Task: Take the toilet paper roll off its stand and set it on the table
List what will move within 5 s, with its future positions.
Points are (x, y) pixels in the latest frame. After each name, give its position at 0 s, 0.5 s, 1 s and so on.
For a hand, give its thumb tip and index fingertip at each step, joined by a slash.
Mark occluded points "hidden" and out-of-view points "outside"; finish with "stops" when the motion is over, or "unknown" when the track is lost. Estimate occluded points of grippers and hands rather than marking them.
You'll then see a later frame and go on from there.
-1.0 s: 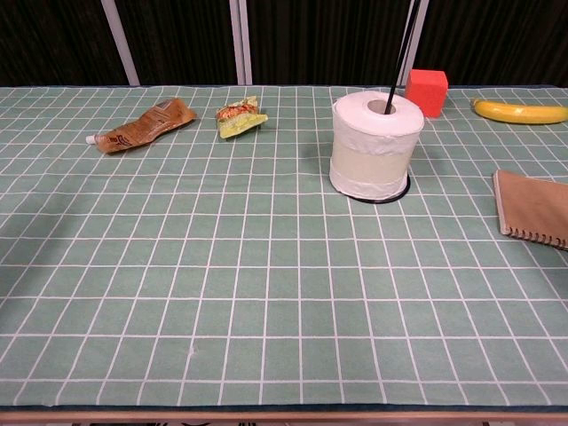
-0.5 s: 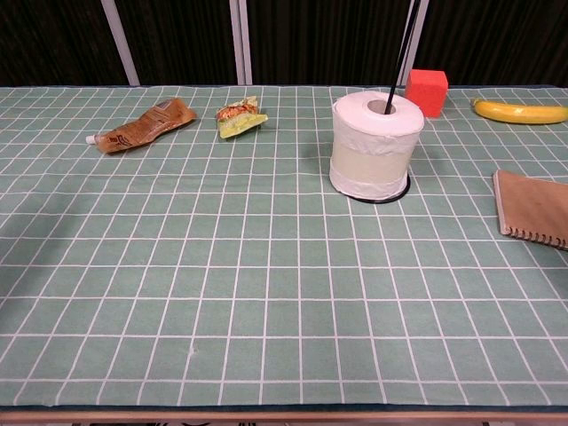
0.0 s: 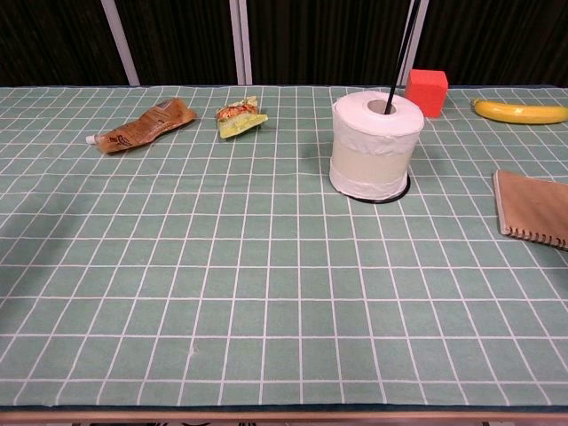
white toilet paper roll: (375, 145) (375, 145) (375, 145) (375, 145) (375, 145) (370, 145) (367, 143) (365, 123) (378, 60) (397, 3) hidden
black wire roll stand: (380, 146) (380, 146) (380, 146) (380, 146) (380, 146) (376, 146) (371, 145) (364, 145) (357, 143) (355, 138) (355, 138)
black five-fingered robot hand: outside outside (470, 168)/(477, 119) (406, 163)/(421, 118) (376, 162)/(393, 121) (364, 163)/(383, 122) (359, 159)/(377, 121) (359, 138)/(376, 100) (359, 114)/(378, 75) outside outside

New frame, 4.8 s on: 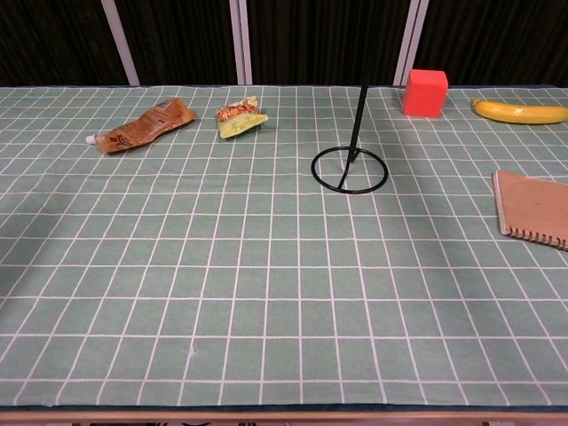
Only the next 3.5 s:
white toilet paper roll: hidden (555, 5) (481, 108) (409, 191) (362, 201) (346, 219) (360, 225) (365, 226)
black five-fingered robot hand: outside outside outside (417, 221)/(433, 154) (364, 230)/(381, 164) (349, 247)/(364, 180) (405, 206)/(405, 134) outside

